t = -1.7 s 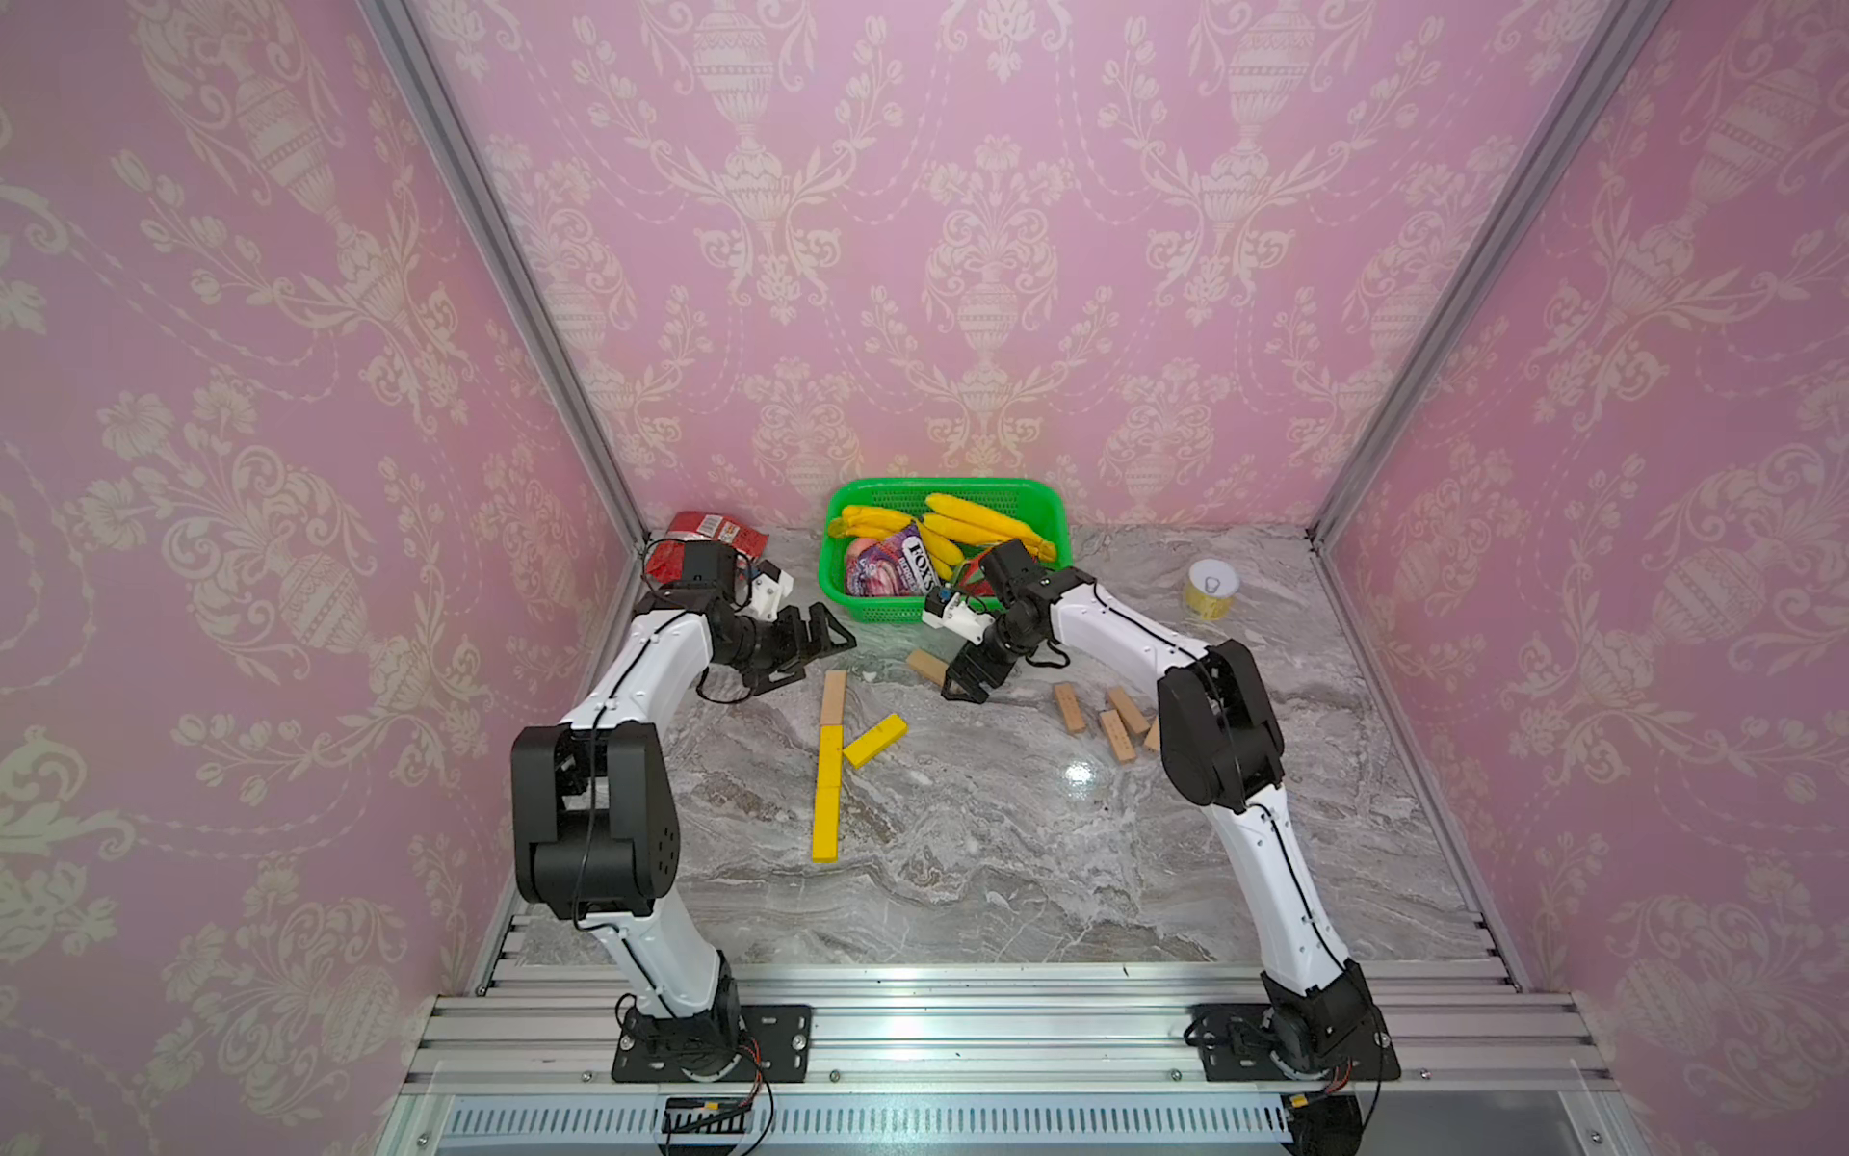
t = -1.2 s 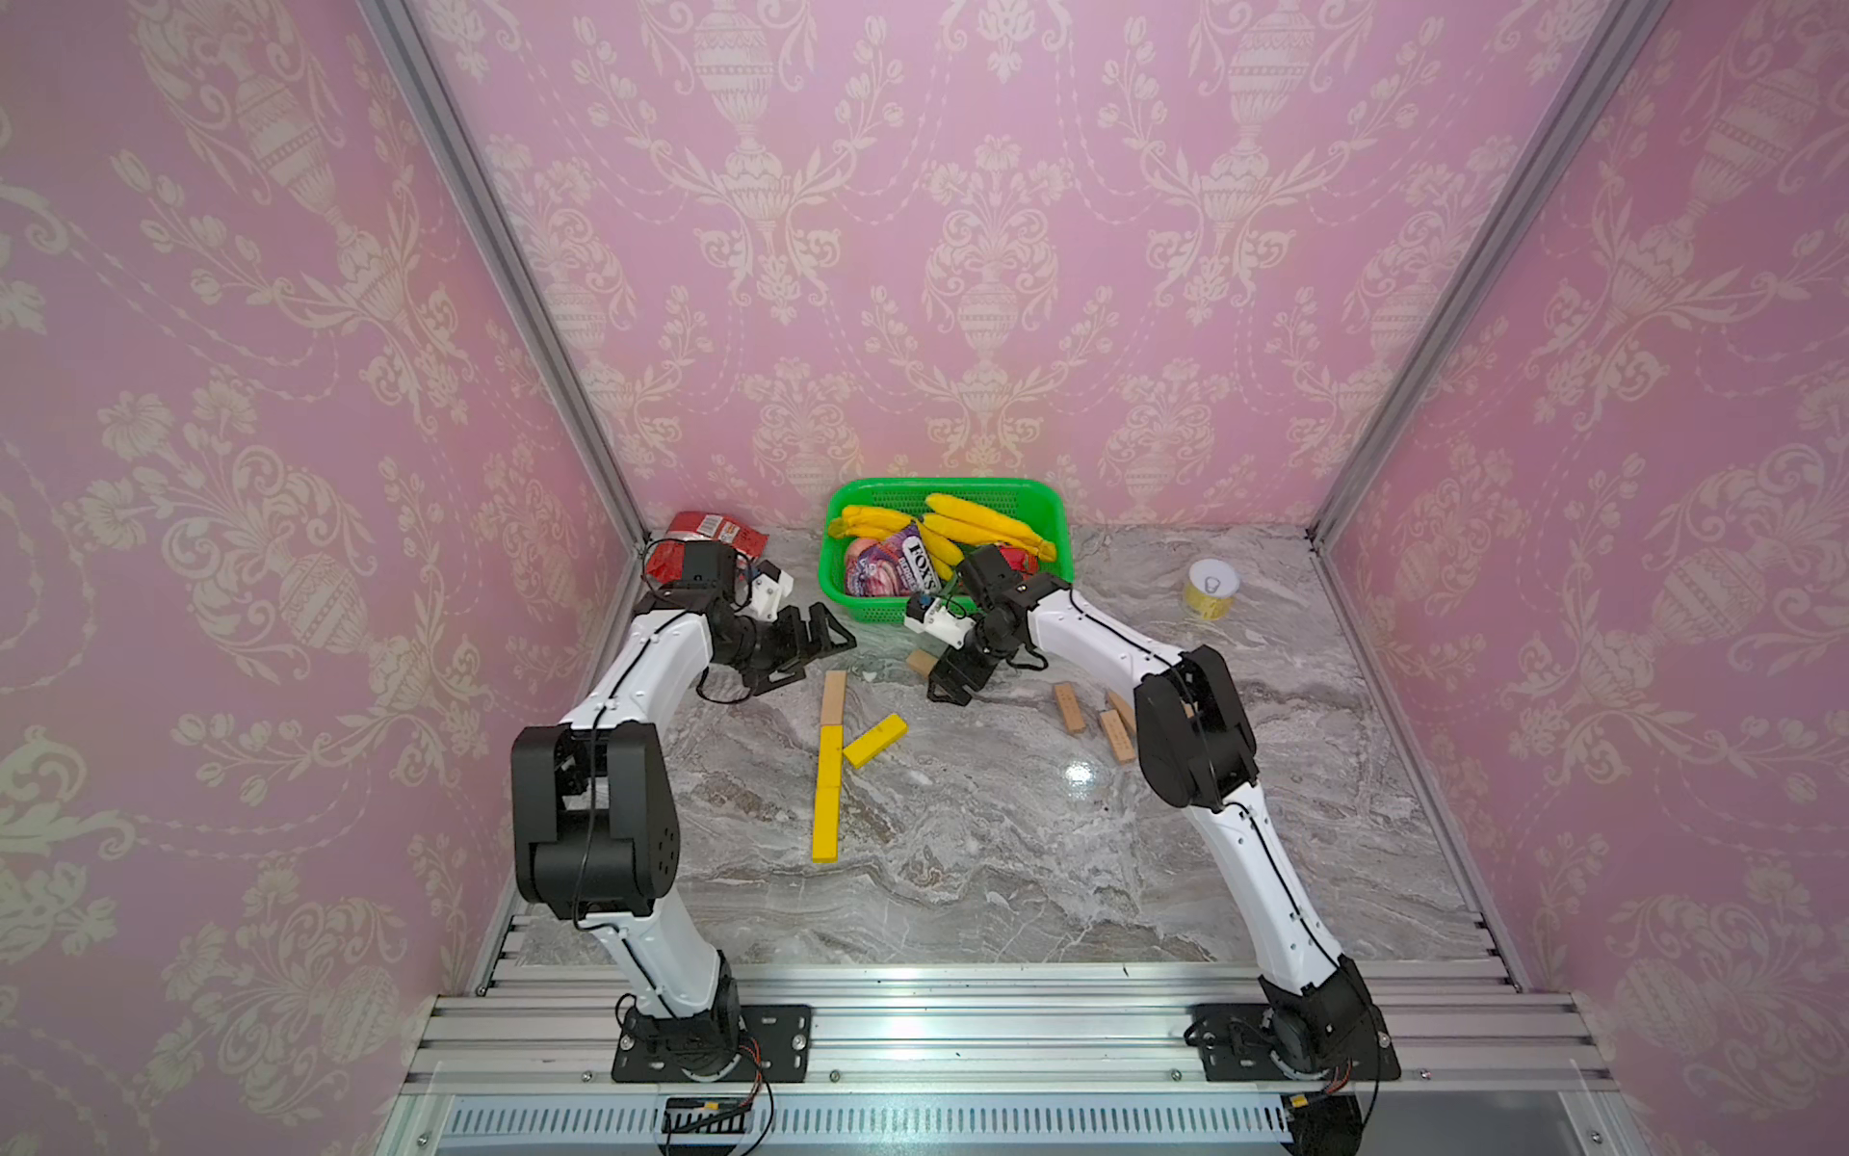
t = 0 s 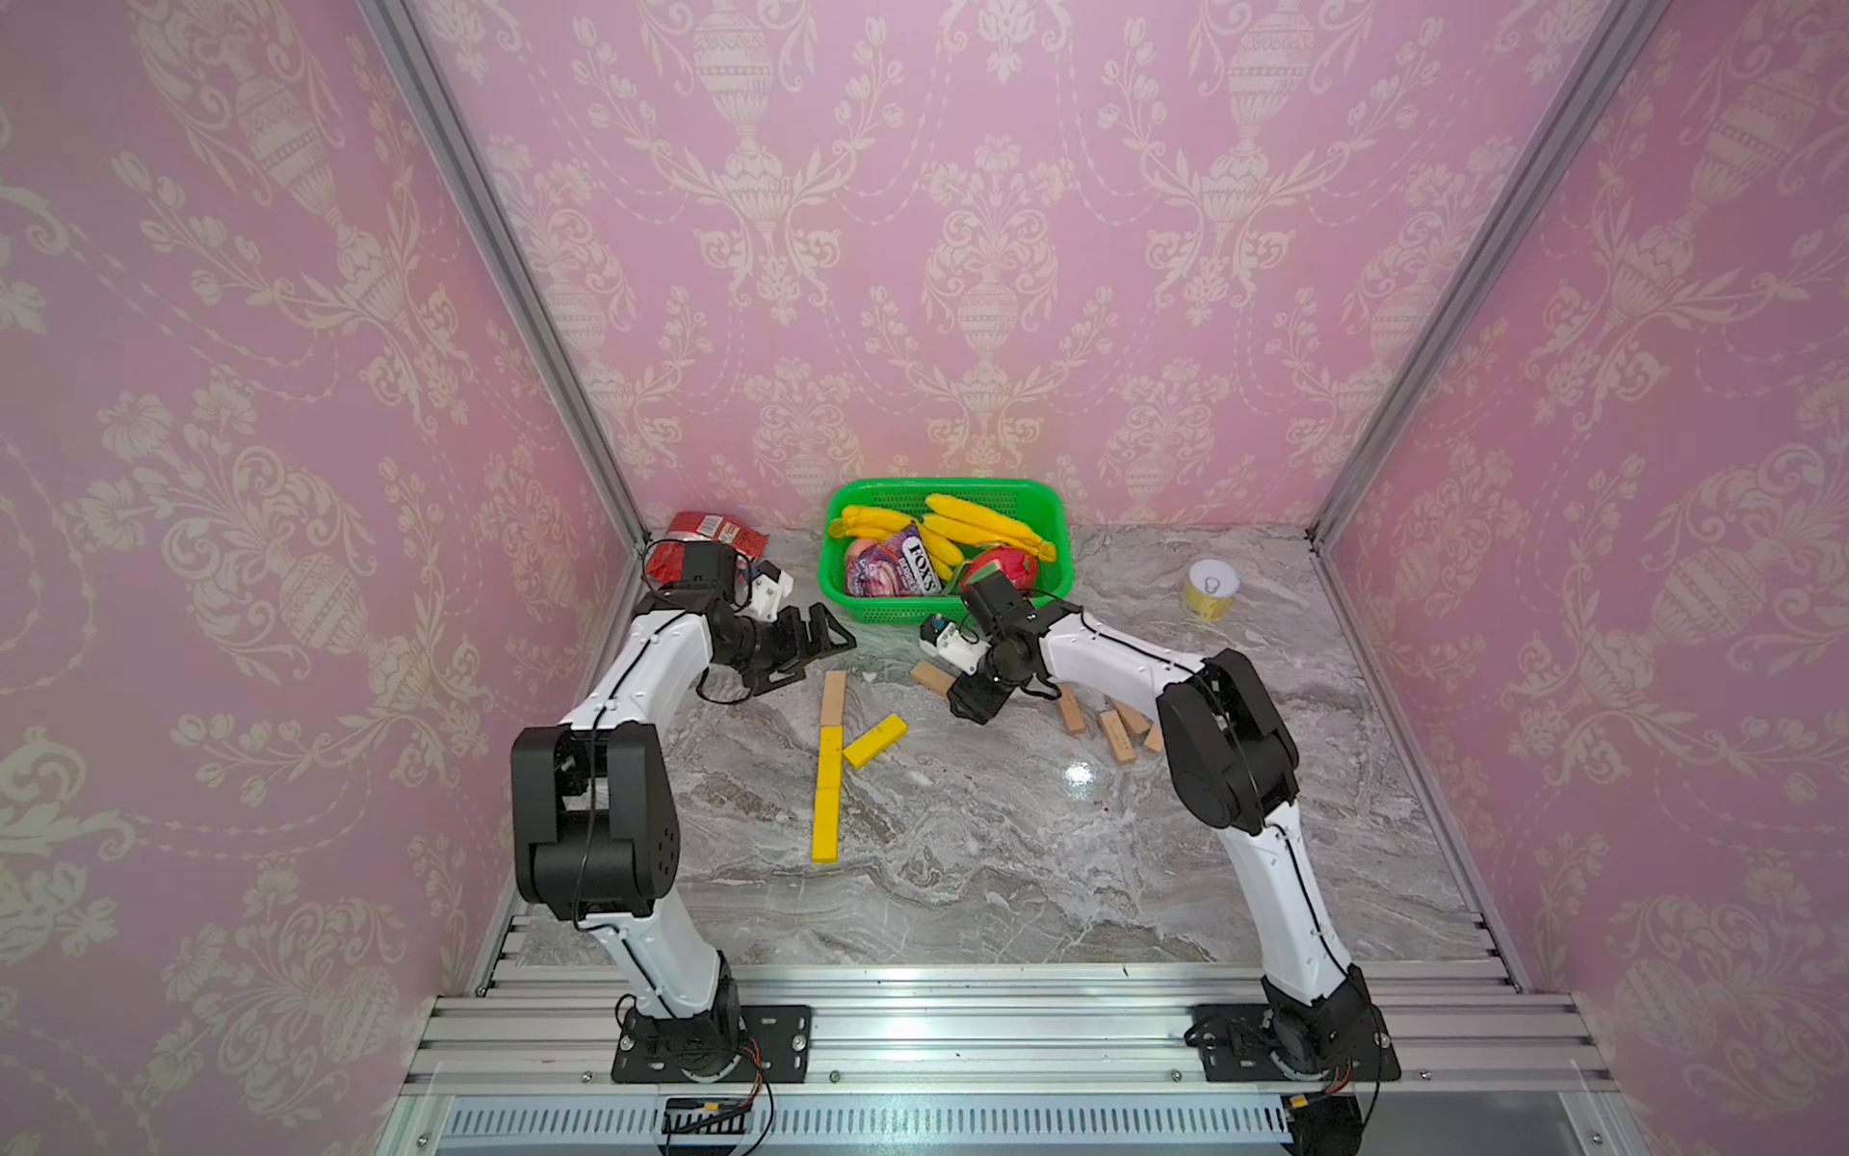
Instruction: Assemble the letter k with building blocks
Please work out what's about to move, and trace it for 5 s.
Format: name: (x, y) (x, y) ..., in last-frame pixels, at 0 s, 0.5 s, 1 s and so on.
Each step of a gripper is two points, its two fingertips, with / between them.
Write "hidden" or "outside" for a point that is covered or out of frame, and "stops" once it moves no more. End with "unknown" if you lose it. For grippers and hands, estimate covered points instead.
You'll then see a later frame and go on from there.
plain wooden block: (939, 679) (939, 681) (946, 689) (956, 716) (935, 744) (905, 774) (881, 798) stops
robot's left gripper: (805, 672)/(853, 643) (805, 672)/(853, 643) (805, 672)/(853, 643) (799, 671)/(850, 642) (798, 734)/(850, 700) (789, 781)/(843, 742) (767, 796)/(827, 758) (779, 798)/(836, 759) stops
robot's right gripper: (954, 711)/(976, 682) (936, 696)/(957, 666) (947, 695)/(958, 680) (967, 732)/(978, 714) (928, 773)/(941, 754) (900, 808)/(913, 789) (899, 817)/(912, 798) (894, 814)/(908, 796) stops

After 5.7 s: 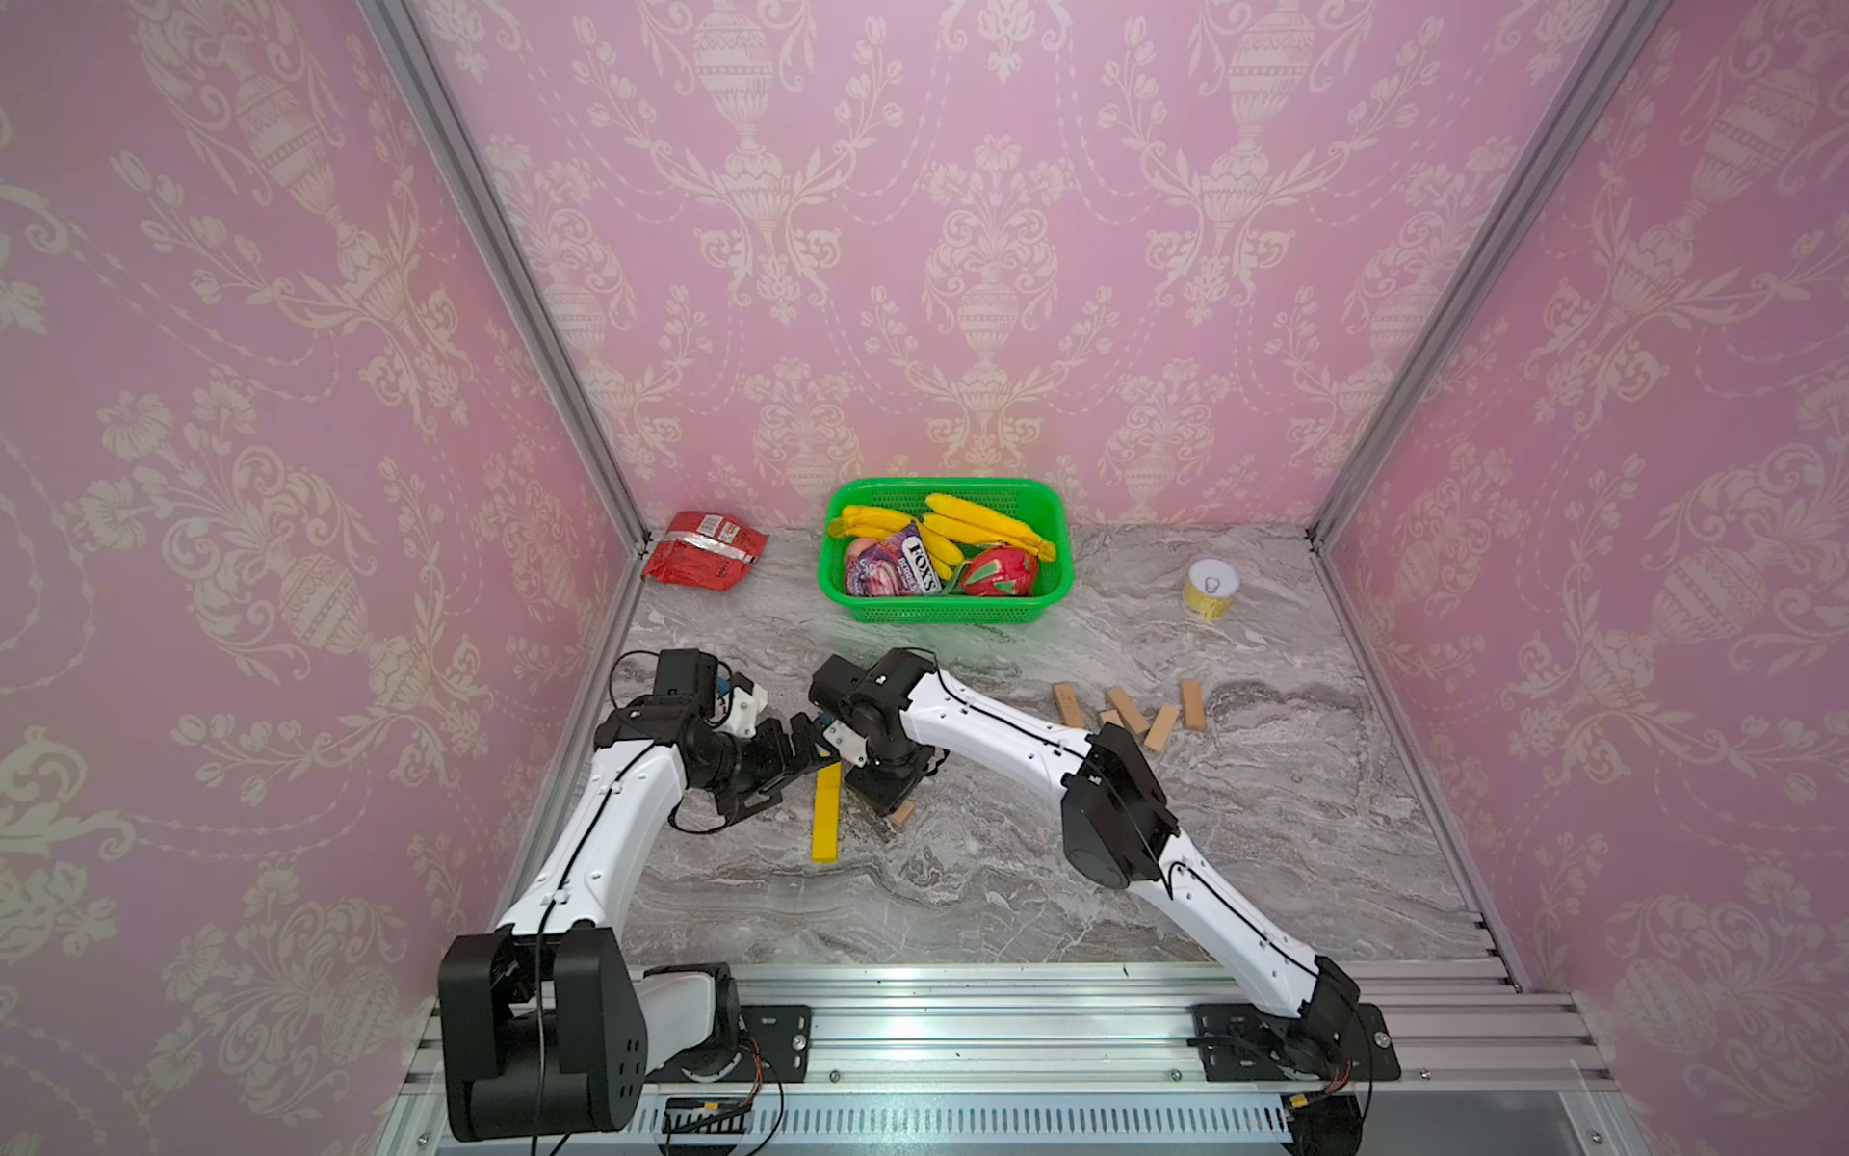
robot's left gripper: (783, 796)/(838, 757) (783, 796)/(838, 758) (783, 796)/(839, 757) (783, 796)/(839, 757) (783, 796)/(839, 758) (783, 796)/(839, 758) (783, 796)/(839, 758) (783, 797)/(839, 758) (783, 795)/(839, 757) (783, 779)/(838, 746) (840, 742)/(893, 729)
robot's right gripper: (882, 811)/(896, 794) (880, 815)/(895, 795) (879, 827)/(903, 795) (887, 819)/(903, 797) (888, 817)/(902, 797) (885, 815)/(900, 795) (882, 811)/(896, 792) (883, 814)/(899, 793) (879, 822)/(904, 788) (890, 808)/(918, 773) (990, 831)/(1032, 794)

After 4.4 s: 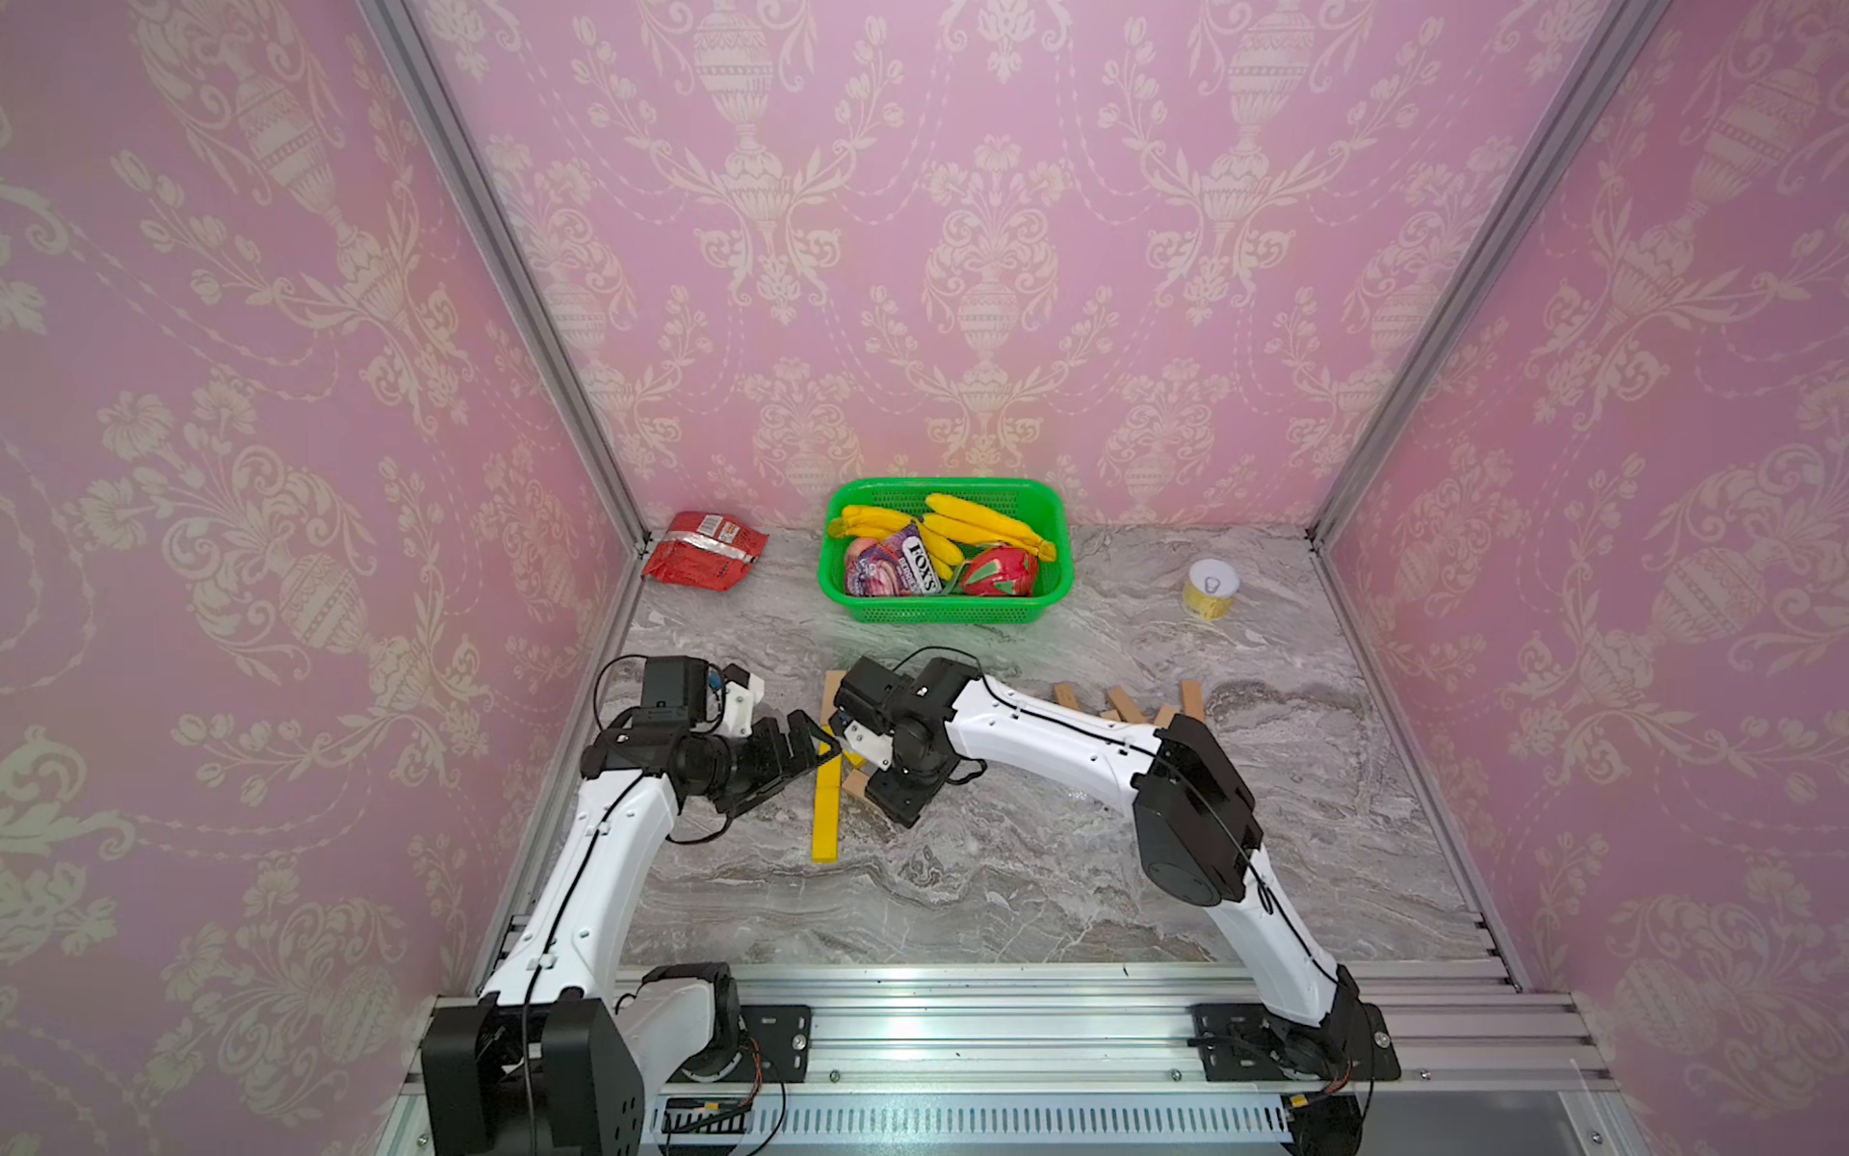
robot's left gripper: (784, 784)/(839, 749) (824, 747)/(876, 731) (934, 708)/(993, 710) (1003, 663)/(1058, 667) (1030, 675)/(1070, 678) (1051, 697)/(1089, 698) (1049, 702)/(1084, 701) (1056, 710)/(1080, 708) (1039, 721)/(1055, 721) (1013, 732)/(1030, 732) (1003, 711)/(1020, 710)
robot's right gripper: (892, 816)/(920, 781) (975, 831)/(1015, 793) (1119, 750)/(1195, 731) (1145, 767)/(1217, 761) (1161, 752)/(1235, 751) (1165, 749)/(1239, 748) (1118, 775)/(1179, 760) (1110, 776)/(1169, 758) stops

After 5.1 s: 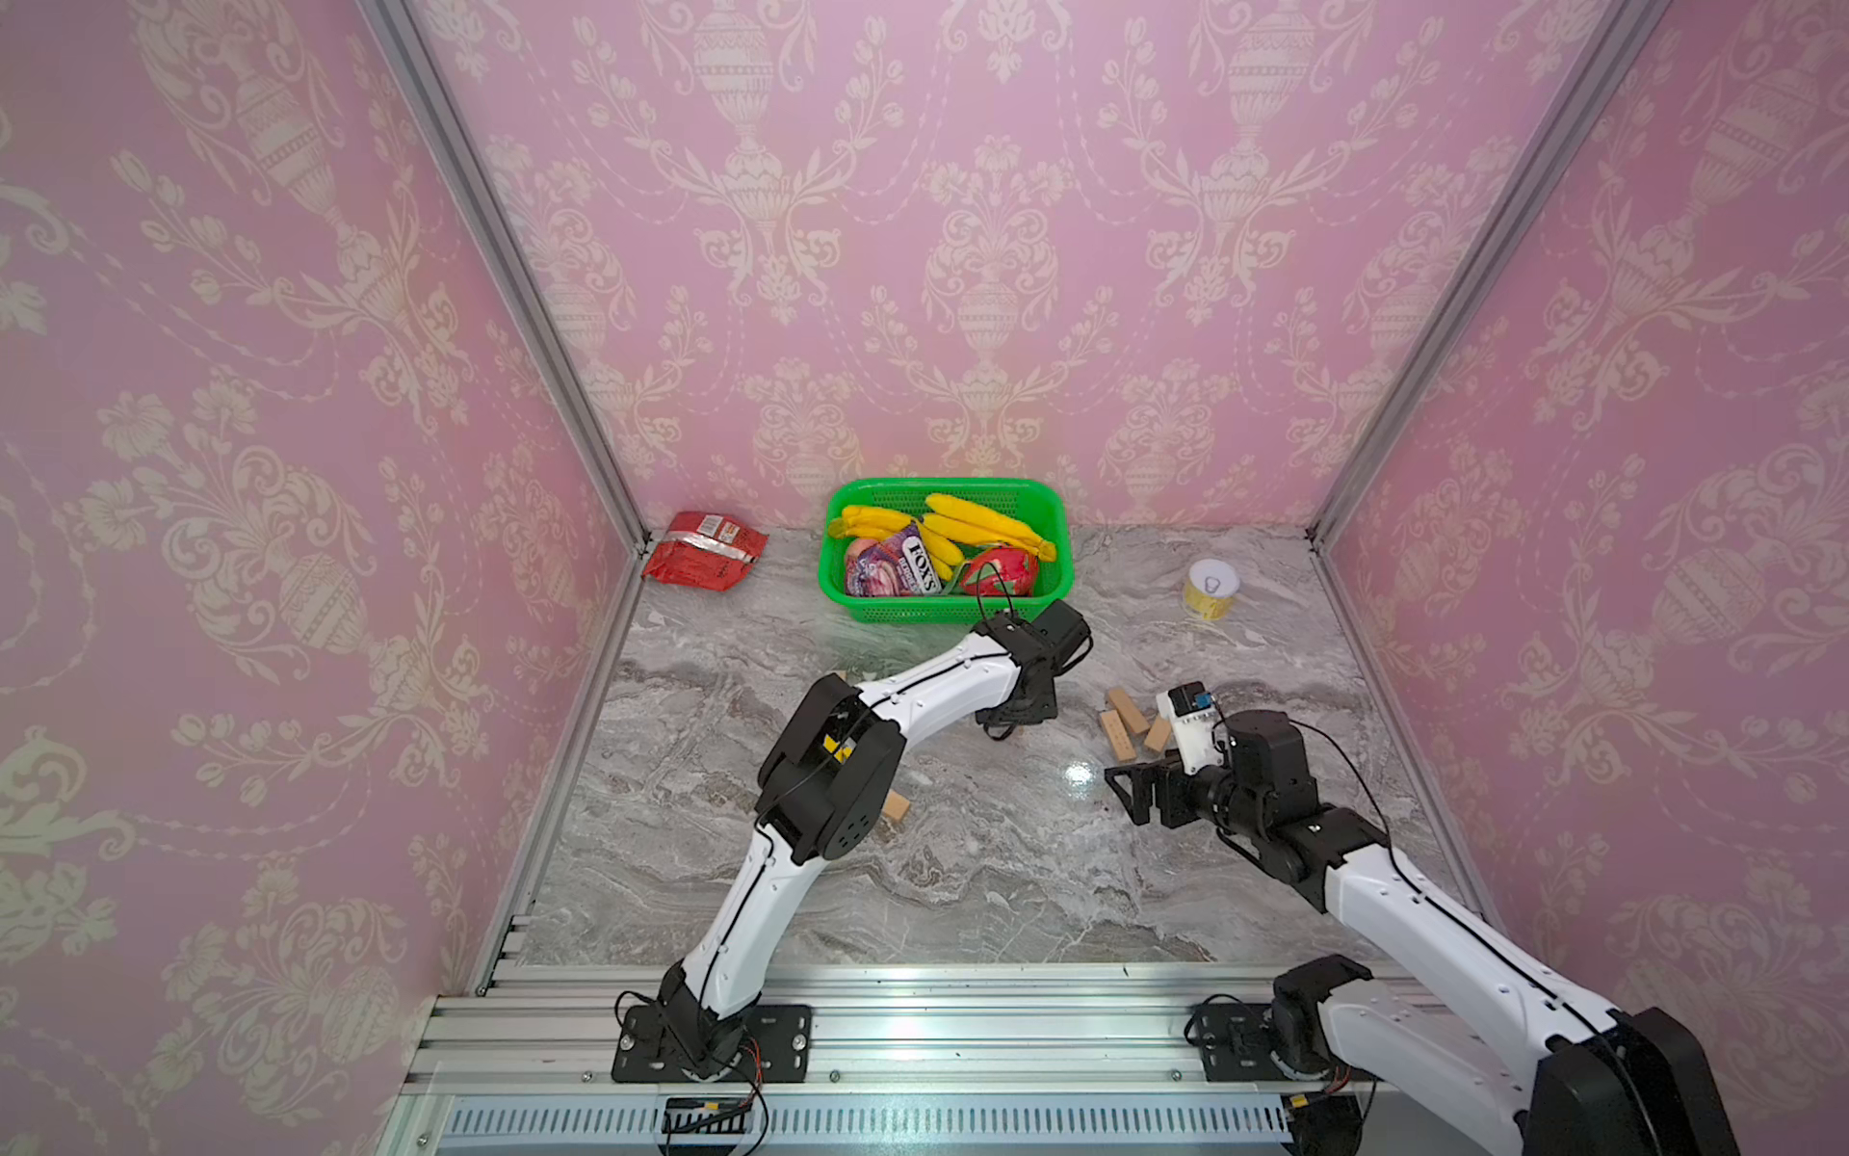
robot's left gripper: (1003, 711)/(1020, 710) (1004, 714)/(1021, 713) (1004, 721)/(1020, 720) (999, 719)/(1016, 718) (992, 723)/(1017, 721) (982, 717)/(1037, 721) (919, 740)/(980, 752) (890, 755)/(950, 778) (886, 745)/(945, 755) (892, 737)/(947, 736) (889, 727)/(943, 724)

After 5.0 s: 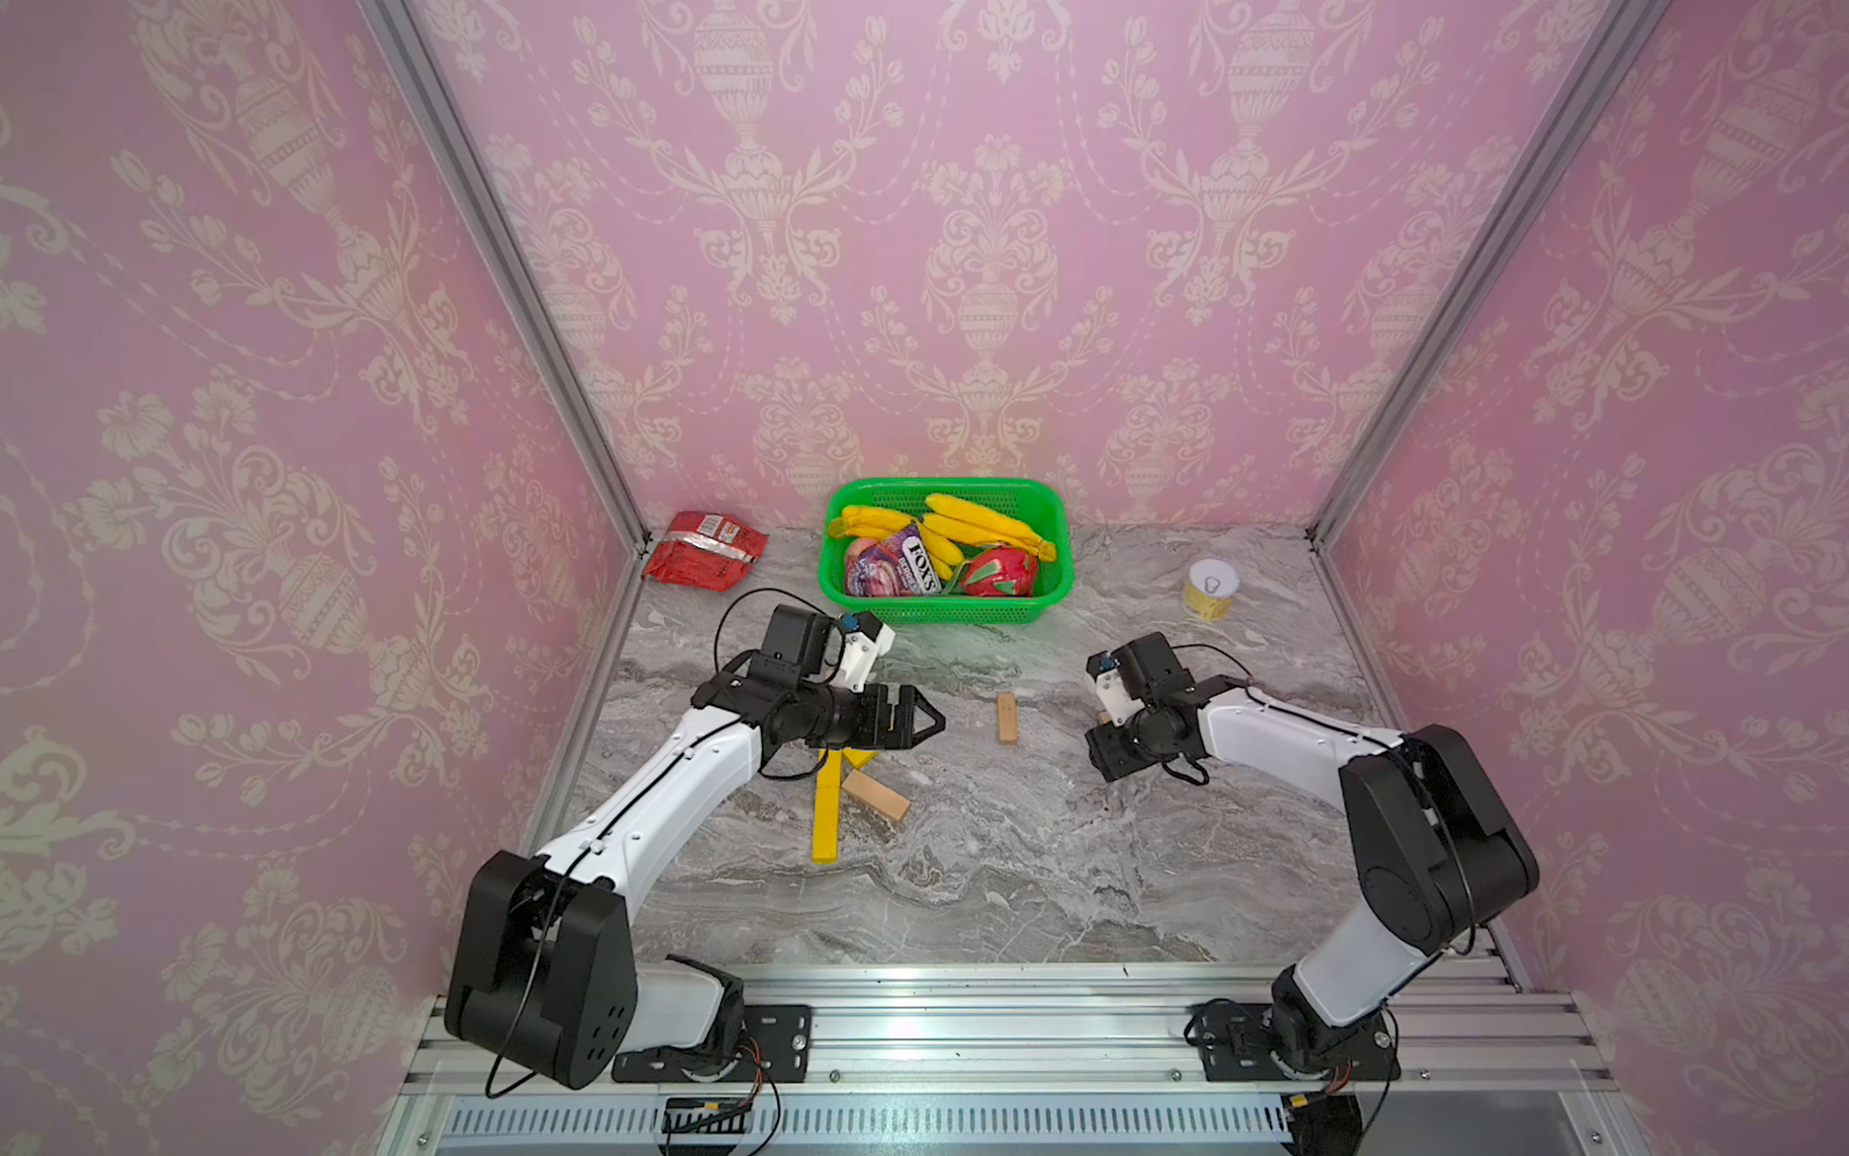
robot's left gripper: (889, 727)/(943, 724) (888, 729)/(943, 727) (887, 732)/(942, 729) (887, 731)/(942, 729) (886, 733)/(941, 731) (878, 735)/(936, 732) (872, 735)/(929, 731) (869, 735)/(927, 730) (864, 724)/(920, 715) (852, 735)/(911, 723) (845, 738)/(906, 725)
robot's right gripper: (1093, 760)/(1132, 743) (1091, 749)/(1127, 733) (1095, 747)/(1123, 734) (1097, 751)/(1119, 742) (1088, 739)/(1106, 733) (1025, 746)/(1045, 743) (1018, 747)/(1039, 743) (1020, 751)/(1040, 748) (1014, 762)/(1035, 761) (1002, 780)/(1022, 780) (993, 777)/(1013, 778)

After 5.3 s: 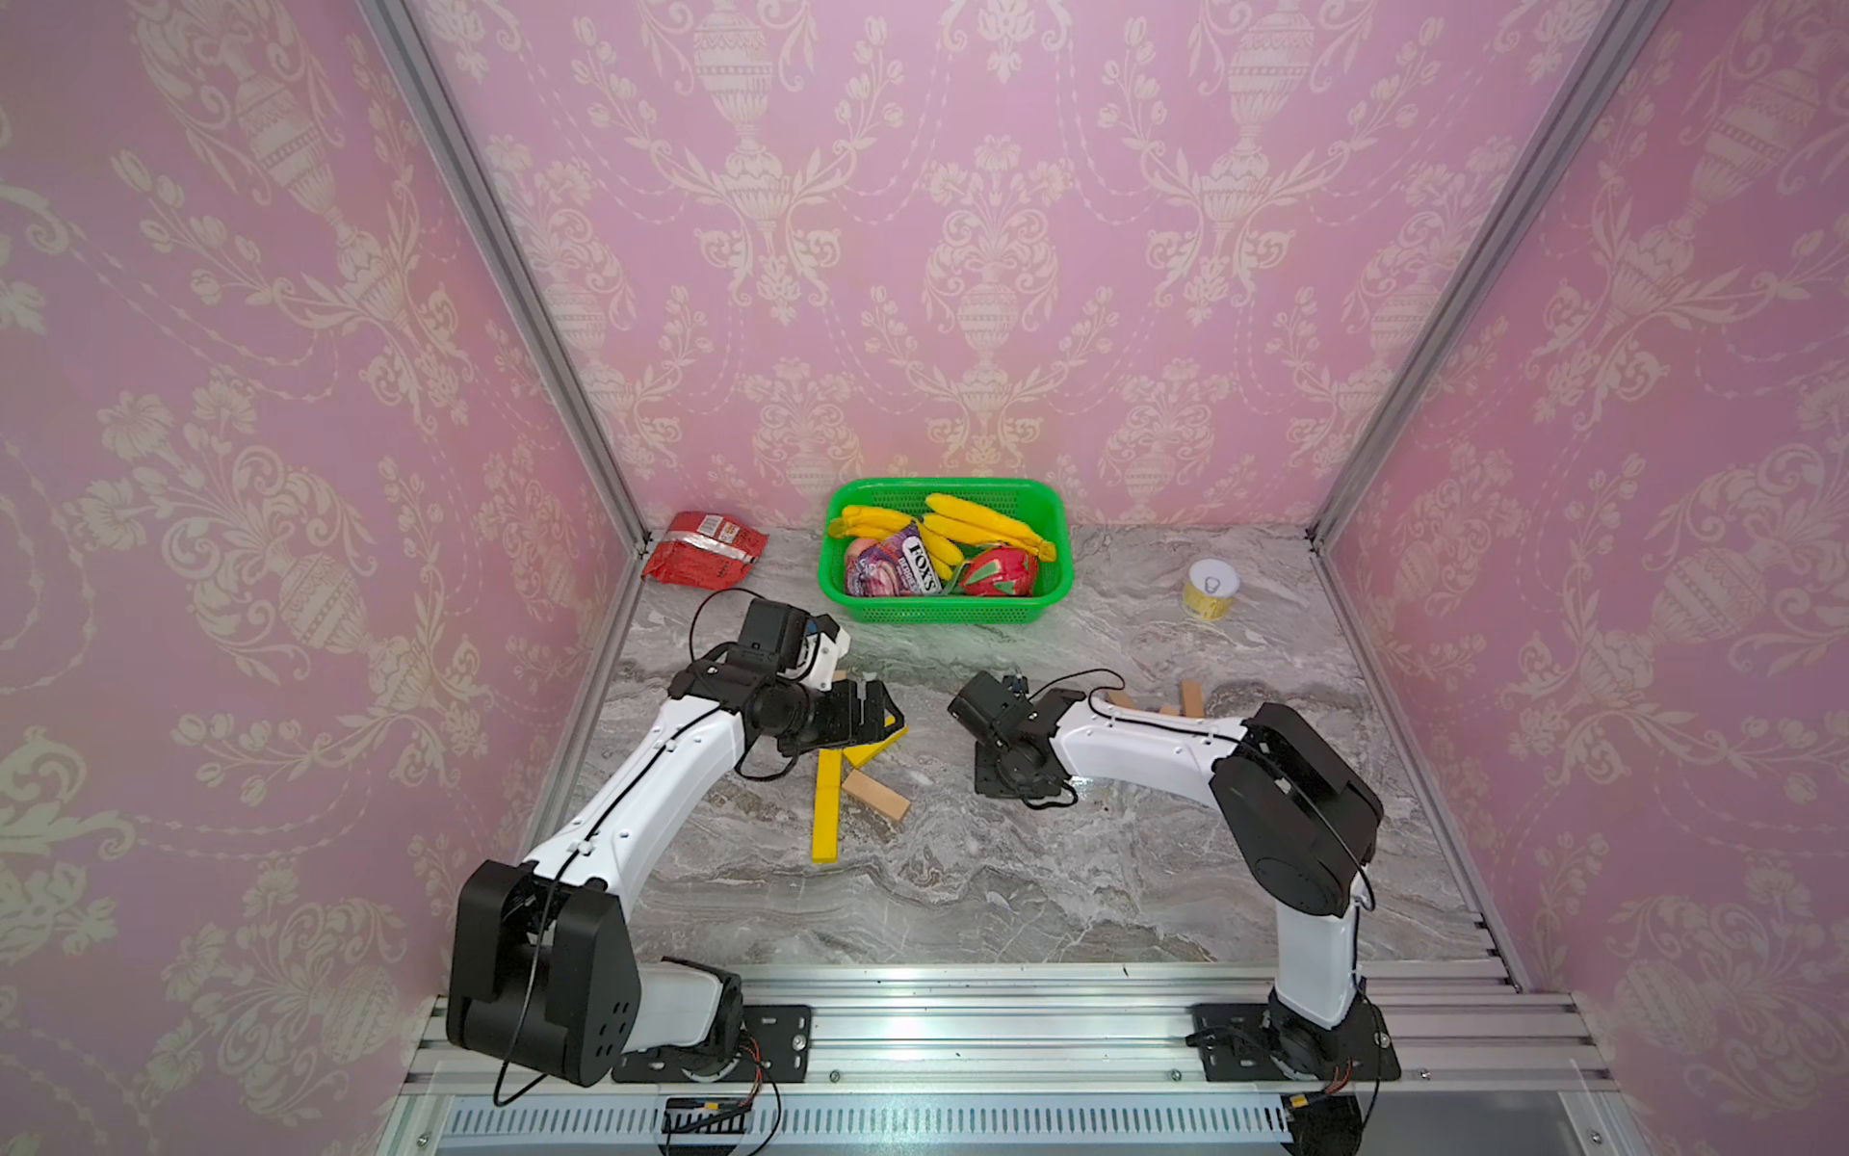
robot's right gripper: (996, 780)/(1016, 781) (1000, 780)/(1019, 781) (999, 781)/(1019, 781) (1000, 780)/(1019, 780) (994, 776)/(1022, 777) (992, 776)/(1029, 775) (1032, 764)/(1106, 747) (1060, 721)/(1122, 692) (1085, 704)/(1140, 681) (1099, 707)/(1143, 693) (1104, 716)/(1140, 705)

